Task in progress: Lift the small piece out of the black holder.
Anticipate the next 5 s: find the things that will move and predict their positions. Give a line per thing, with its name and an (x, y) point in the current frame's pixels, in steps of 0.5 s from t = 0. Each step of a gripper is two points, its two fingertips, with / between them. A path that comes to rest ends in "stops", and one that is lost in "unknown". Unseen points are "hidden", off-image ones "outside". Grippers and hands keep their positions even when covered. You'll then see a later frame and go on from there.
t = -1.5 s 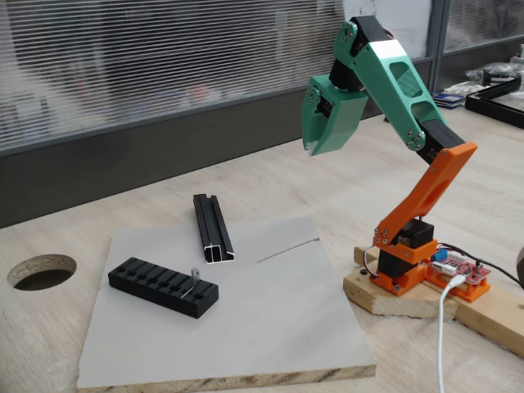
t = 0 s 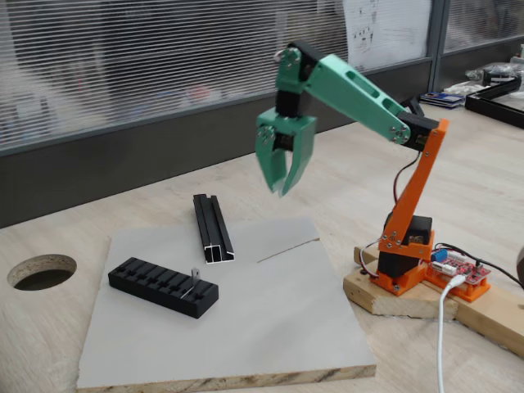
gripper: (295, 194)/(295, 194) (248, 223)/(248, 223) (243, 238)/(243, 238) (200, 241)/(200, 241) (199, 240)/(199, 240) (205, 259)/(221, 250) (211, 289)/(225, 277) stops

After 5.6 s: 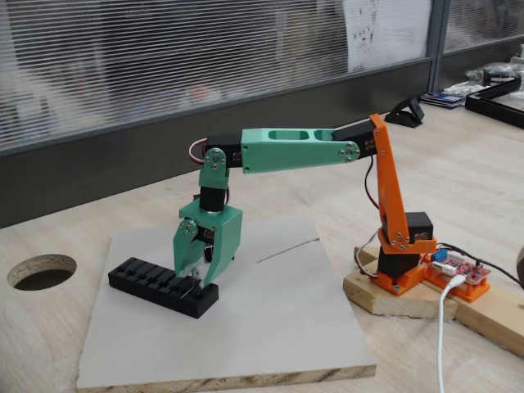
small metal bracket: (192, 284) (192, 284) (194, 285) (197, 286) (199, 287) (199, 286) (193, 273) (169, 231) (149, 166) (167, 125) (189, 130)
gripper: (211, 290)/(228, 279) (211, 291)/(228, 280) (212, 292)/(229, 280) (211, 291)/(218, 286) (211, 290)/(212, 288) (211, 289)/(212, 288) (207, 280)/(209, 279) (177, 237)/(179, 237) (152, 171)/(154, 171) (167, 128)/(169, 129) (201, 147)/(203, 148)

